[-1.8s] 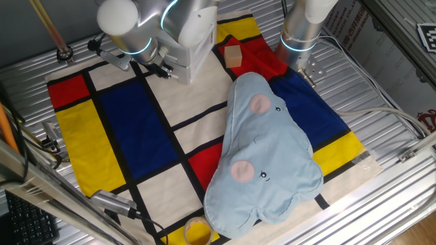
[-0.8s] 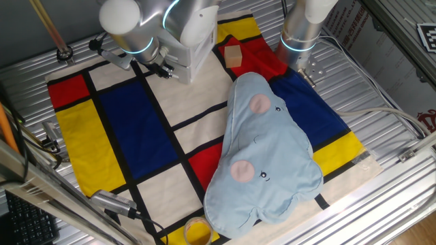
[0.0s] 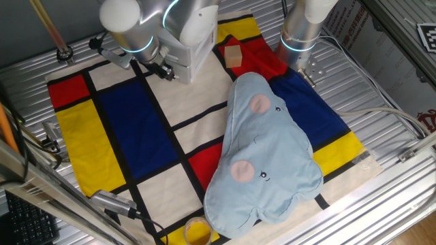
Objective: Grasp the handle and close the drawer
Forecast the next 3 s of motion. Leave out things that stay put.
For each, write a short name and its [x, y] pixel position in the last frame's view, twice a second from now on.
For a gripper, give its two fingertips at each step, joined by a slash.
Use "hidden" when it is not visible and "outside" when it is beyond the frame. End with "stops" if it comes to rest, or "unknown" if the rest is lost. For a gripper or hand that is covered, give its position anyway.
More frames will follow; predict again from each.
gripper: [168, 81]/[159, 76] [163, 89]/[150, 82] [155, 97]/[143, 90] [144, 104]/[139, 101] [133, 109]/[128, 106] stops

